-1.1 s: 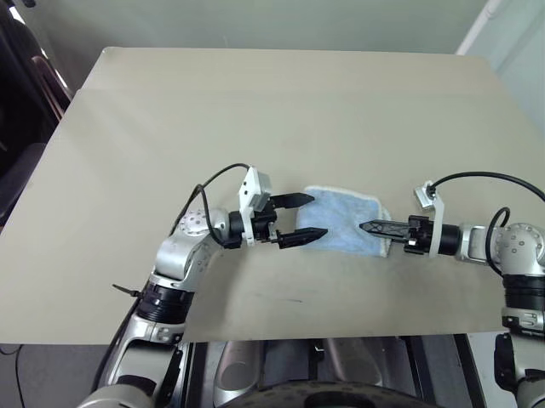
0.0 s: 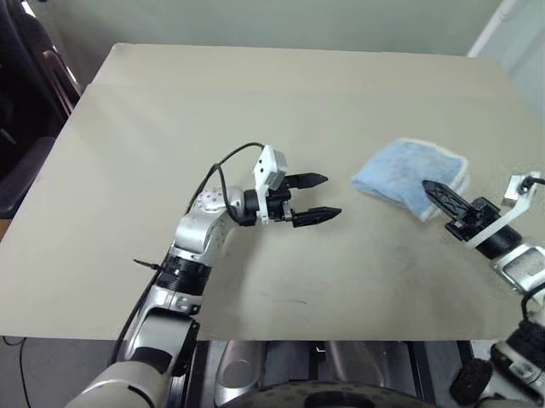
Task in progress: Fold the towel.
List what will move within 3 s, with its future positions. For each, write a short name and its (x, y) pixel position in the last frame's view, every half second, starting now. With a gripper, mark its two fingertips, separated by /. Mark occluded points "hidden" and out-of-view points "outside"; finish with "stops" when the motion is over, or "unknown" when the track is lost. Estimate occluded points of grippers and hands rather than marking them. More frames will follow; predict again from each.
light blue towel: (412, 178) (455, 188) (489, 194) (514, 199) (512, 197) (509, 196) (508, 195)
left gripper: (328, 178)/(341, 210) (332, 178)/(345, 210) (334, 179)/(346, 211) (336, 180)/(349, 213) (330, 178)/(343, 211) (323, 176)/(337, 208) (313, 172)/(326, 206)
right gripper: (422, 181)/(424, 186) (465, 187)/(465, 192) (497, 200)/(497, 205) (521, 212)/(520, 217) (506, 195)/(521, 193) (491, 178)/(522, 168) (454, 179)/(492, 158)

